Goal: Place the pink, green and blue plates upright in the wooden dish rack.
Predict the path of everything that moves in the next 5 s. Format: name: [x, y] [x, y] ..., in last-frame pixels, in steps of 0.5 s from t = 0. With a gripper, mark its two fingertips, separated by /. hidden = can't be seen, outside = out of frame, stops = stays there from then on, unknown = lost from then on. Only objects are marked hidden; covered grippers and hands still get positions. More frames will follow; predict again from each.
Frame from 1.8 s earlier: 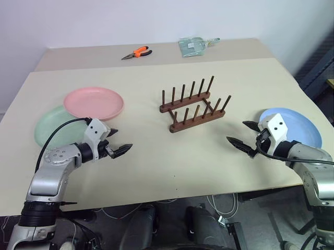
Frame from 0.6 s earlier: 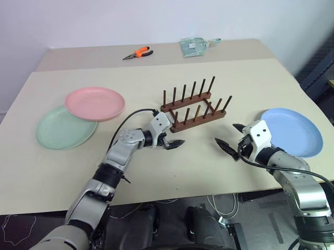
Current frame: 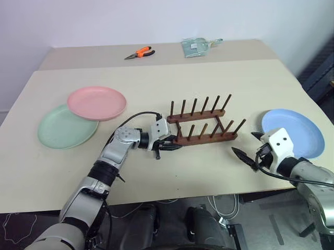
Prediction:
wooden dish rack: [204, 124] [198, 129] [197, 119] [196, 113] [195, 107] [195, 104] stops
pink plate: [94, 104] [94, 104] [94, 104] [94, 104] [94, 104] [94, 104] [108, 83] [155, 55] [195, 44] [228, 40] [229, 63]
left gripper: [177, 137]/[183, 146] [158, 143]/[160, 153] [176, 142]/[180, 145] [134, 113]/[138, 119] [92, 84]/[96, 94] [77, 91]/[81, 98] [85, 86]/[88, 90] [107, 58]/[113, 61] [104, 50]/[118, 52] [115, 62]/[132, 67] [157, 121]/[166, 135]
right gripper: [250, 133]/[231, 147] [249, 144]/[241, 151] [222, 133]/[218, 135] [224, 127]/[215, 135] [226, 121]/[211, 134] [225, 116]/[209, 132] [227, 108]/[209, 127] [219, 84]/[202, 105] [221, 77]/[209, 87] [226, 71]/[218, 74] [236, 79]/[226, 83]

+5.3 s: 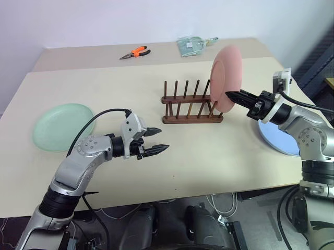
pink plate: [226, 79] [230, 86] [227, 86] [226, 87] [227, 87] [225, 86] stops
green plate: [65, 127] [65, 127] [67, 126] [69, 124] [114, 83] [154, 58] [180, 48] [198, 52] [203, 73] [200, 83] [199, 85]
left gripper: [162, 130]/[170, 145] [149, 120]/[161, 136] [100, 117]/[113, 127] [65, 133]/[71, 138] [83, 84]/[86, 87] [125, 51]/[128, 51] [116, 67]/[130, 70] [126, 99]/[142, 108] [156, 130]/[166, 143] [157, 130]/[168, 143] [159, 130]/[169, 143]
right gripper: [236, 89]/[225, 93] [254, 73]/[239, 85] [230, 88]/[214, 110] [196, 106]/[186, 131] [175, 102]/[168, 130] [168, 91]/[167, 106] [185, 83]/[181, 87] [201, 80]/[192, 83] [208, 85]/[198, 88] [213, 86]/[198, 97] [238, 109]/[224, 122]

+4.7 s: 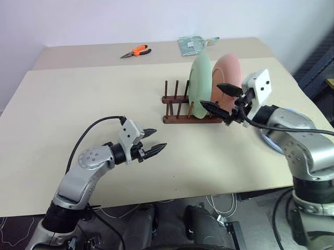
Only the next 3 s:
blue plate: [290, 132] [290, 132] [293, 115] [239, 49] [180, 30] [175, 55] [171, 80]
left gripper: [157, 130]/[168, 143] [160, 129]/[170, 143] [161, 129]/[169, 143] [141, 122]/[151, 133] [129, 118]/[141, 128] [131, 121]/[142, 131] [133, 124]/[144, 135]
right gripper: [216, 85]/[199, 102] [253, 125]/[240, 135] [272, 122]/[264, 129] [237, 44]/[228, 46] [192, 8]/[179, 10] [186, 29]/[170, 34] [180, 49]/[161, 59]

